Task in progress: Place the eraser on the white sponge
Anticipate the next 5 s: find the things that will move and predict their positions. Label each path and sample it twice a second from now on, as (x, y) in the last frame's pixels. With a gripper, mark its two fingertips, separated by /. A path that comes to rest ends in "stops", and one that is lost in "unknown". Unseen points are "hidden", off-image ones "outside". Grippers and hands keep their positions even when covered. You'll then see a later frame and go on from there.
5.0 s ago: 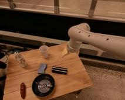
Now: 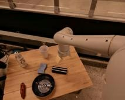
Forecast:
robot gripper: (58, 64)/(70, 58) (58, 64)/(70, 59) (58, 65)/(69, 59) (58, 66)/(69, 60) (58, 66)/(68, 61) (58, 67)/(68, 61) (59, 68)/(67, 62) (59, 69)/(67, 62) (59, 69)/(66, 63) (59, 70)/(66, 63) (59, 71)/(65, 64)

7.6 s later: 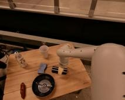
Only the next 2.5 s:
robot gripper: (60, 75)/(63, 68) (60, 75)/(63, 68) (62, 75)/(62, 69) (61, 75)/(62, 69) (59, 75)/(61, 69) (58, 75)/(60, 69)

